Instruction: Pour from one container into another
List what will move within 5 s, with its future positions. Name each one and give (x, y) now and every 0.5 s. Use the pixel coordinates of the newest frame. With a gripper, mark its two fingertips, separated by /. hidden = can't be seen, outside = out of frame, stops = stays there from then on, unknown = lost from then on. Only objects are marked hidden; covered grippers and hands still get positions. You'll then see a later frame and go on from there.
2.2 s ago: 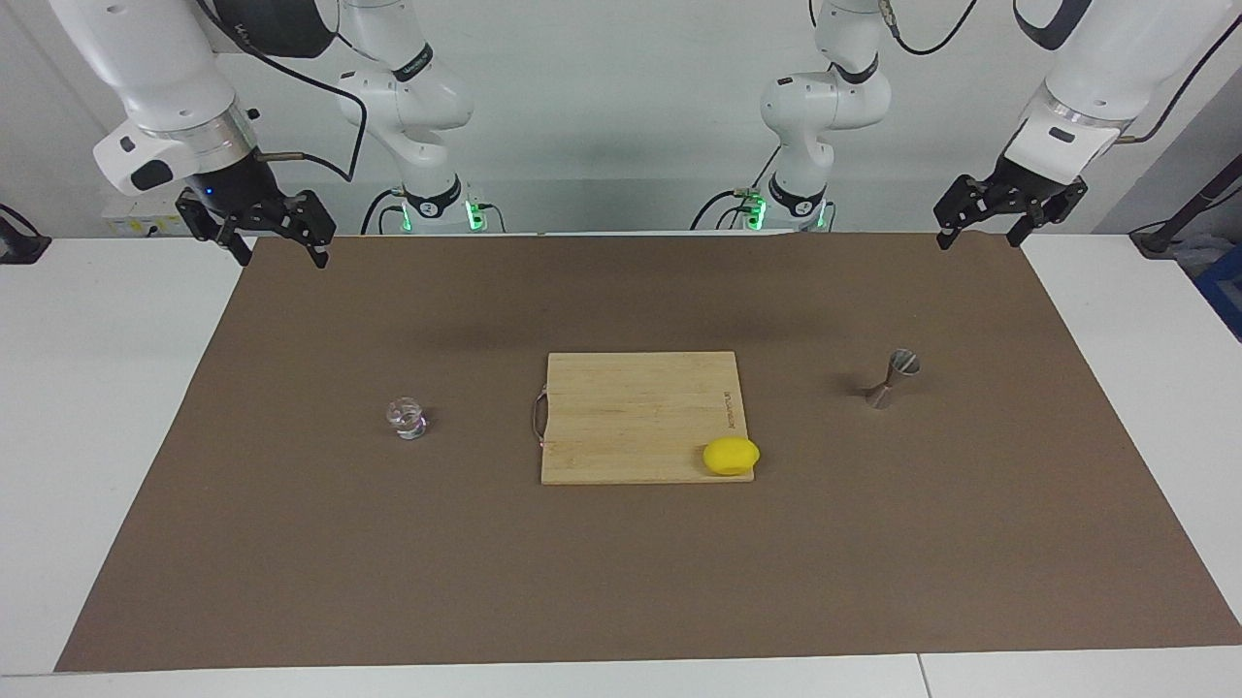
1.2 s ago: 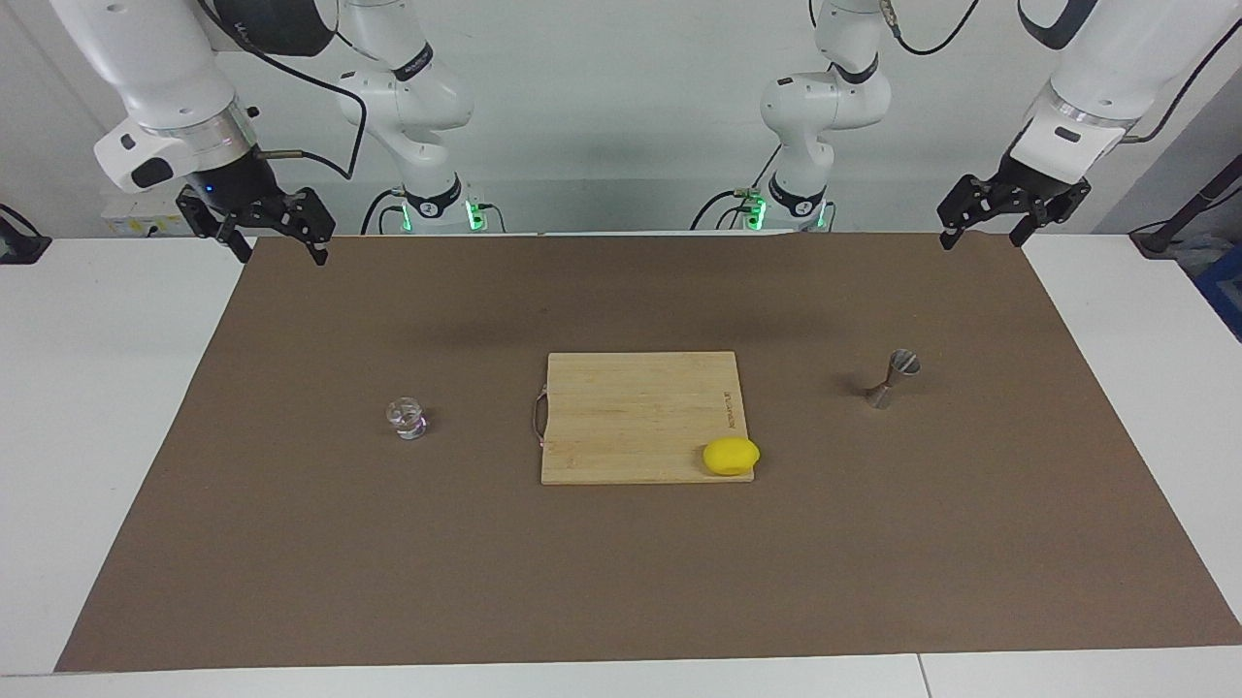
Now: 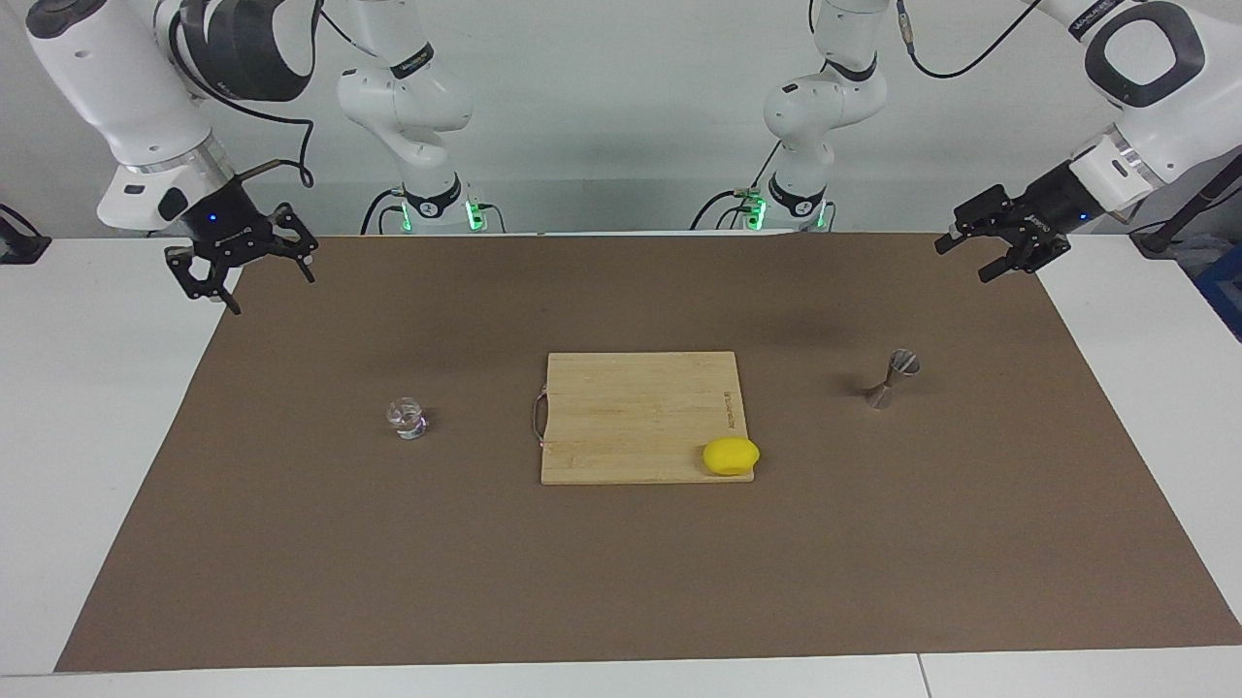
robot's left gripper: (934, 246)/(973, 280) (923, 244)/(956, 296) (916, 246)/(938, 302) (915, 254)/(932, 311) (930, 281)/(948, 331) (915, 302)/(930, 351) (918, 326)/(936, 373) (904, 335)/(924, 383) (899, 341)/(921, 386) (897, 342)/(919, 386) (889, 343)/(909, 388)
robot's right gripper: (240, 322)/(304, 289) (235, 344)/(291, 302) (265, 379)/(312, 334) (295, 392)/(336, 346) (330, 400)/(359, 353) (353, 406)/(378, 361) (358, 422)/(379, 376) (368, 436)/(385, 389) (378, 439)/(393, 393) (385, 444)/(399, 397) (391, 445)/(404, 397)

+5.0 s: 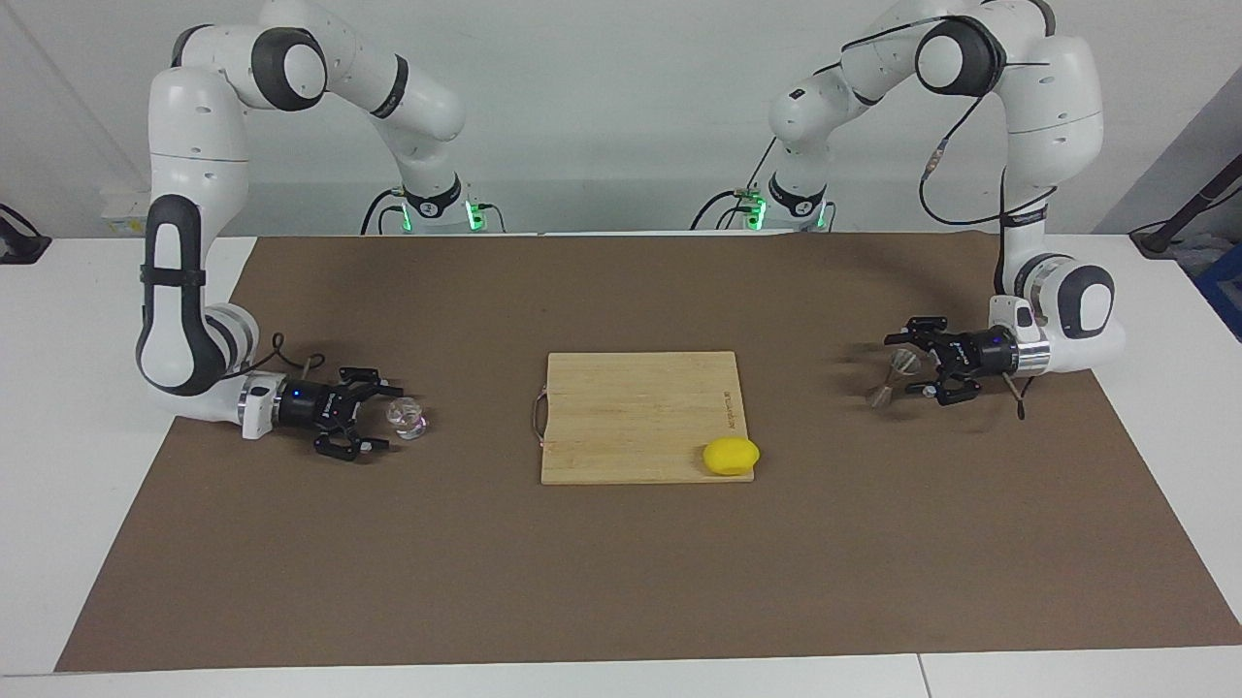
robot's left gripper: (889, 343)/(910, 388) (891, 342)/(911, 387) (887, 342)/(906, 385) (887, 339)/(906, 383) (887, 337)/(905, 380) (886, 340)/(901, 376) (885, 343)/(898, 373) (885, 346)/(895, 370) (883, 346)/(892, 370) (880, 346)/(889, 370) (865, 346)/(874, 370)
robot's right gripper: (391, 445)/(404, 397) (400, 446)/(412, 398) (402, 449)/(415, 401) (408, 451)/(421, 403) (413, 451)/(425, 404) (413, 451)/(424, 405) (412, 450)/(423, 408) (416, 445)/(425, 413) stops

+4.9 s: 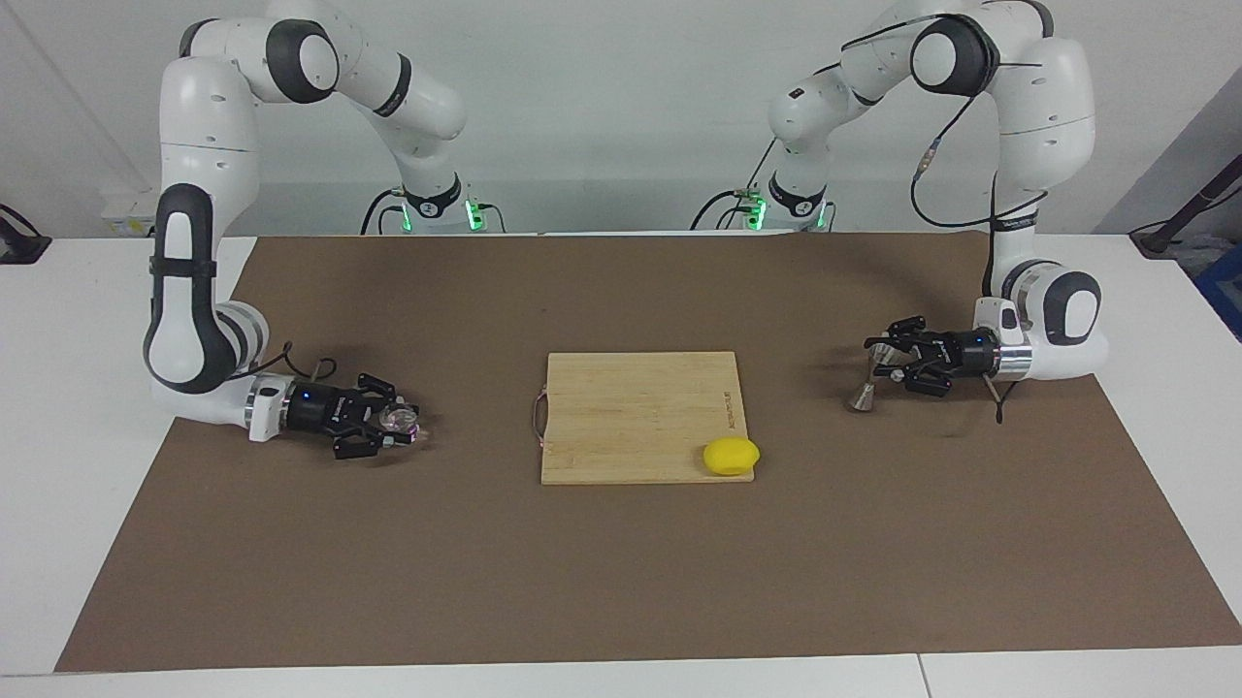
small clear glass: (398, 425) (398, 421) (396, 412) (392, 402) (395, 396) (396, 394) (391, 395) (393, 392) (395, 392) (405, 387) (409, 378)
metal jigger: (871, 378) (862, 374) (824, 367) (767, 363) (738, 359) (688, 366) (655, 365) (645, 372) stops
robot's left gripper: (870, 346)/(879, 370) (853, 341)/(860, 366) (818, 330)/(823, 356) (764, 331)/(770, 357) (719, 331)/(725, 358) (675, 339)/(682, 366) (643, 338)/(650, 366) (631, 346)/(638, 373) (632, 352)/(638, 378) stops
robot's right gripper: (414, 440)/(421, 415) (414, 436)/(420, 411) (414, 429)/(421, 404) (410, 420)/(416, 395) (412, 413)/(419, 388) (413, 412)/(419, 386) (407, 412)/(414, 387) (409, 409)/(416, 384) (412, 408)/(419, 383) (423, 404)/(428, 379) (426, 392)/(431, 368)

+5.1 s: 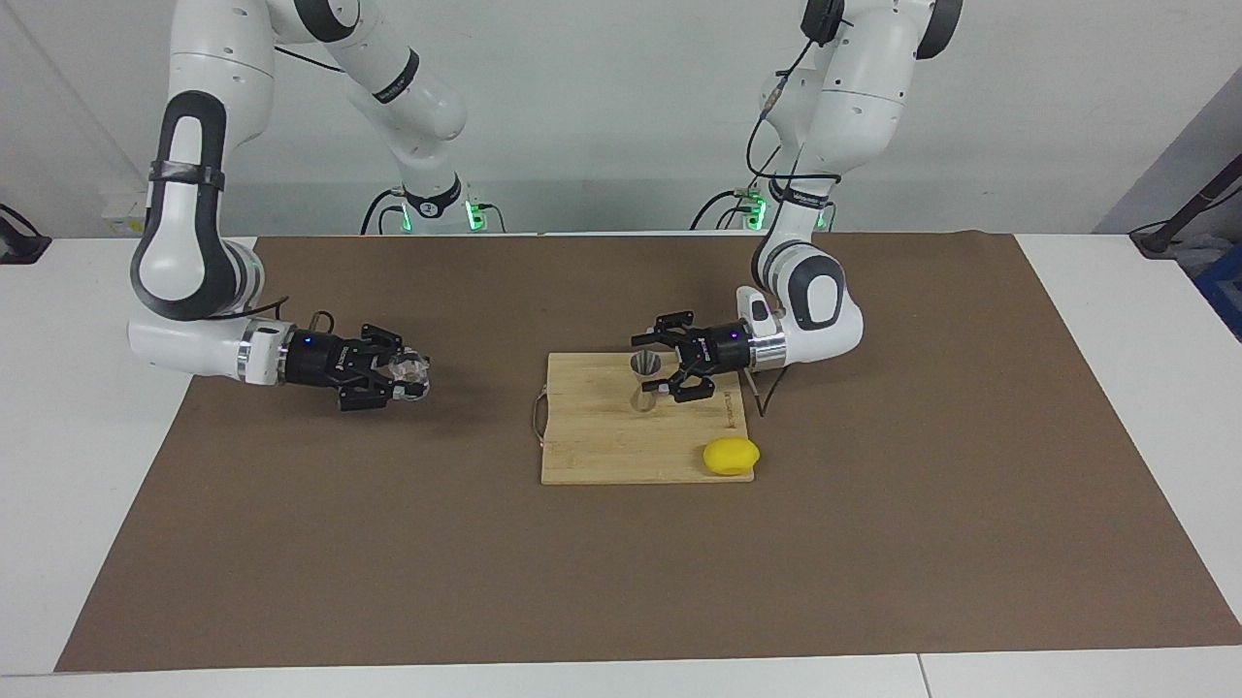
small clear glass: (409, 376) (441, 366) (480, 357) (517, 347) (546, 343) (553, 349) (587, 349) (603, 349) (609, 351) stops
robot's left gripper: (634, 347)/(644, 387) (638, 345)/(651, 393) (668, 357)/(687, 406) (724, 353)/(745, 401) (778, 339)/(802, 388) (856, 311)/(882, 359) (885, 295)/(910, 343) (929, 287)/(957, 334) (995, 278)/(1034, 321) (996, 288)/(1044, 326) (939, 272)/(996, 303)
robot's right gripper: (426, 390)/(431, 366) (456, 382)/(460, 358) (497, 373)/(500, 348) (540, 363)/(541, 338) (562, 362)/(564, 336) (575, 369)/(577, 343) (603, 369)/(606, 343) (616, 370)/(619, 345) (621, 371)/(625, 346) stops

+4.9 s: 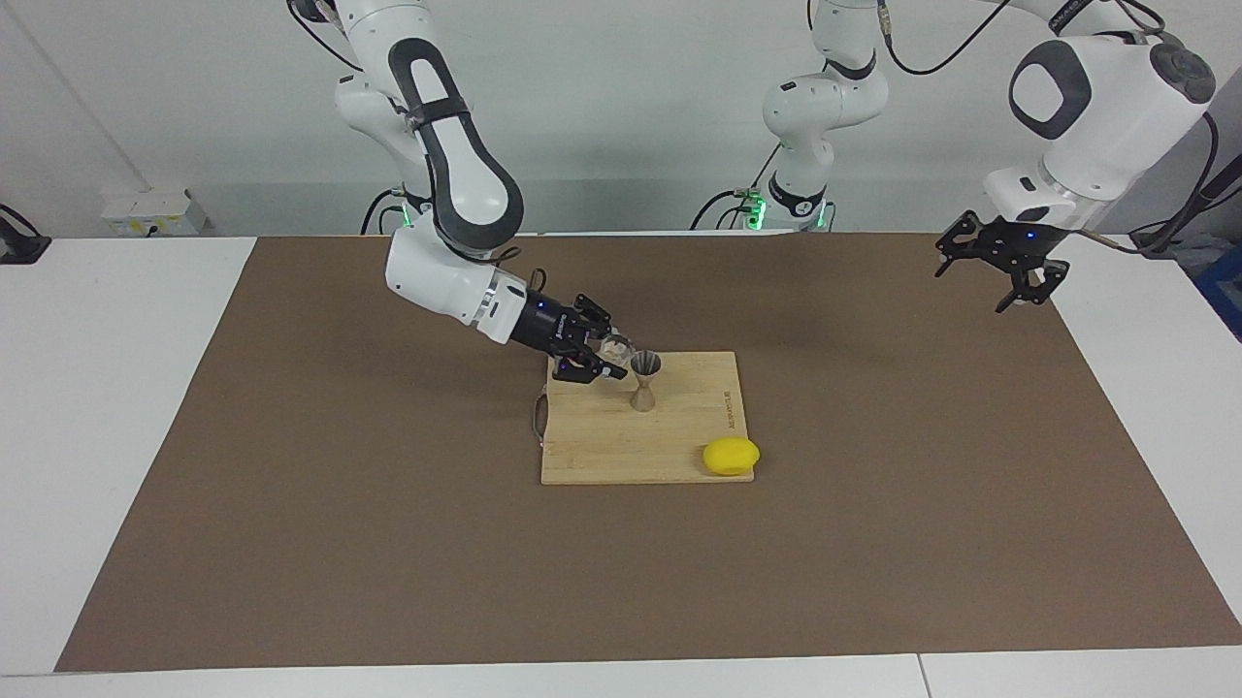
robot's left gripper: (947, 276)/(1003, 308) (921, 243)/(983, 267) (931, 242)/(994, 263) (954, 246)/(1014, 253) (949, 253)/(1008, 254) (946, 259)/(1006, 258) (946, 260)/(1006, 259) (959, 267)/(1018, 265) stops

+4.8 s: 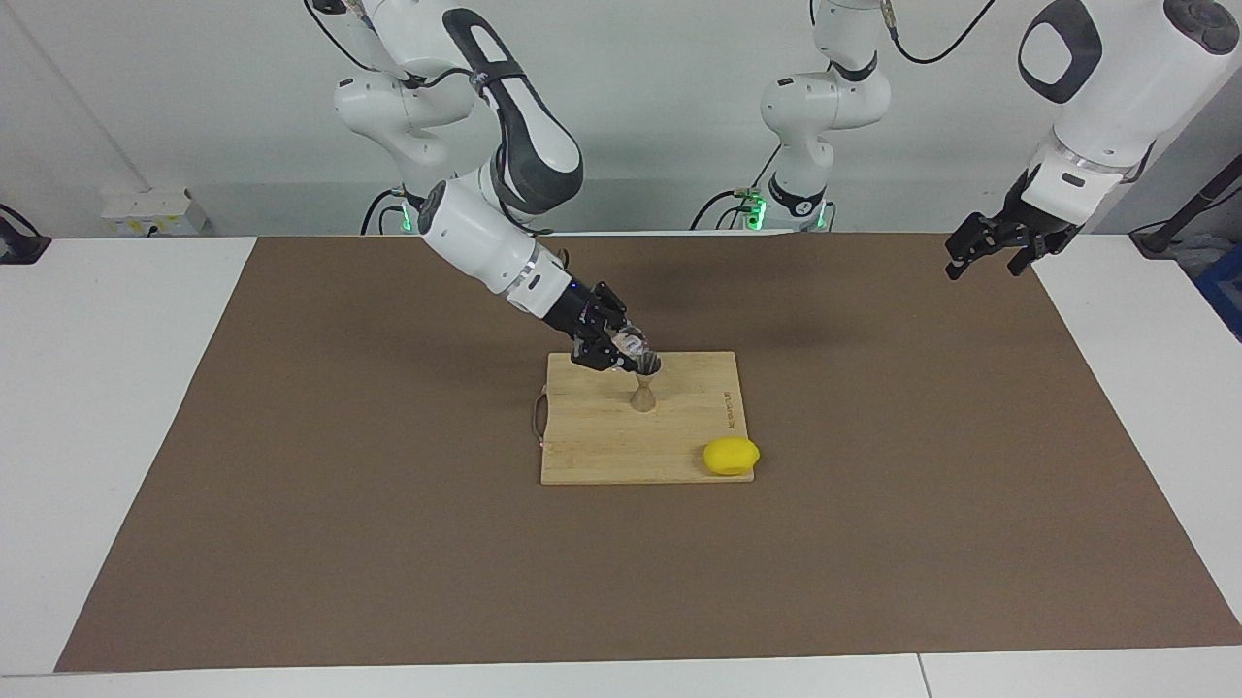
robot's left gripper: (957, 274)/(1014, 270) (964, 268)/(1021, 263) (974, 254)/(1033, 248) (960, 258)/(1020, 253) stops

